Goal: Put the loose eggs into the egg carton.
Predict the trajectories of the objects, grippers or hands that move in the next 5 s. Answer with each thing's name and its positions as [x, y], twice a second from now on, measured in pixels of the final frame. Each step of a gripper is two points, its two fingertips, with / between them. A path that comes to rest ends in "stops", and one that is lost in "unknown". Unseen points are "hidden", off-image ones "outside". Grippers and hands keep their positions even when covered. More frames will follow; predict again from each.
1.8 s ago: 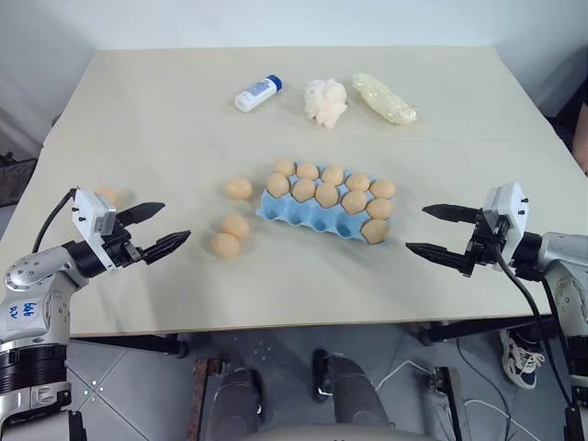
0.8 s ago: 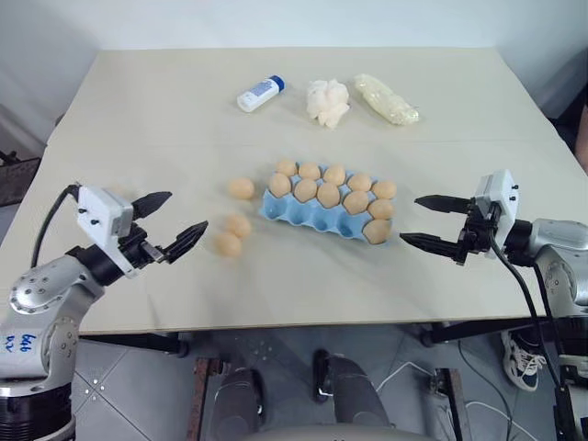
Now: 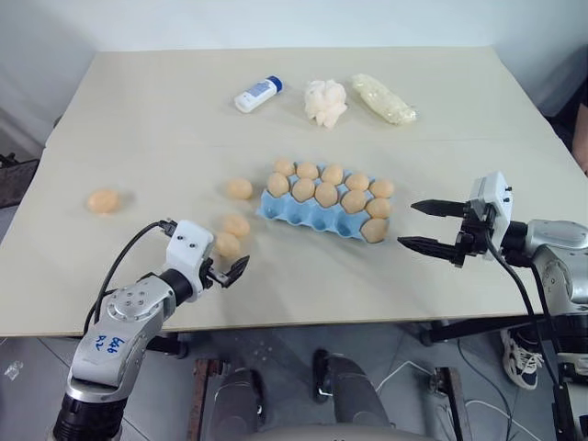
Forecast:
brown egg: [225, 245] [224, 245] [214, 243] [236, 163] [279, 183] [321, 204] [356, 220] stops
left gripper: [213, 236]/[250, 255] [215, 234]/[249, 249] [206, 231]/[236, 243] [239, 149]/[266, 171] [285, 164]/[308, 190] [332, 180]/[351, 210] [367, 192]/[384, 224] [291, 174]/[315, 205] [215, 178]/[245, 205] [178, 216]/[211, 235] [208, 196]/[240, 216]
right gripper: [411, 206]/[397, 239] [413, 209]/[399, 243] [414, 209]/[401, 243] [415, 210]/[400, 243] [423, 216]/[406, 248] [432, 221]/[411, 254] [438, 225]/[416, 259] [429, 217]/[410, 252] [420, 212]/[405, 247] stops

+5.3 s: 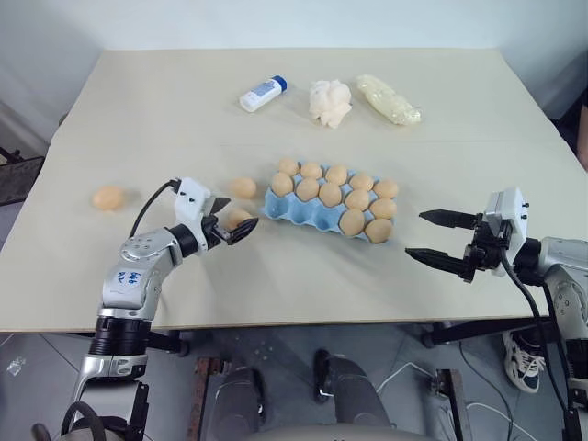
brown egg: [239, 221] [252, 197] [267, 166] [326, 195] [327, 214] stops
brown egg: [108, 198] [110, 197] [112, 196] [110, 197] [110, 197] [108, 198] [111, 197] [111, 197] [108, 197] [107, 197] [173, 187]
left gripper: [231, 199]/[259, 219] [250, 180]/[275, 200] [266, 153]/[288, 175] [327, 183]/[342, 208] [334, 181]/[351, 211] [277, 145]/[302, 180] [167, 180]/[205, 198] [82, 208]/[130, 210] [81, 182]/[123, 180] [91, 185]/[130, 183] [171, 175]/[194, 178]
right gripper: [419, 215]/[404, 250] [420, 216]/[405, 250] [423, 217]/[407, 250] [428, 220]/[410, 254] [429, 223]/[410, 257] [425, 211]/[408, 245] [418, 208]/[403, 243] [412, 204]/[400, 239] [412, 207]/[400, 242] [420, 211]/[405, 244] [422, 213]/[407, 247]

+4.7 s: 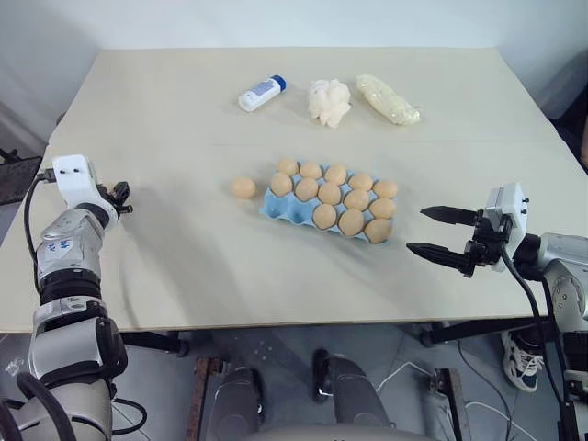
brown egg: [107, 197] [217, 181] [280, 187] [297, 204] [299, 210] stops
brown egg: [243, 187] hidden [242, 187] hidden [241, 187] [240, 187] [240, 187] [238, 186] [245, 183] [264, 188] [277, 202]
left gripper: [94, 186]/[126, 183] [222, 168]/[240, 174] [293, 172]/[306, 187] [305, 170]/[324, 194] [235, 172]/[263, 194] [161, 193]/[195, 208] [182, 181]/[214, 196] [221, 170]/[246, 184] [246, 173]/[264, 185] [269, 171]/[285, 191] [278, 174]/[299, 199]
right gripper: [420, 211]/[405, 244] [424, 213]/[408, 249] [428, 221]/[410, 256] [431, 223]/[411, 256] [429, 217]/[410, 251] [426, 212]/[409, 247] [423, 210]/[407, 245] [423, 215]/[407, 249] [427, 220]/[410, 254] stops

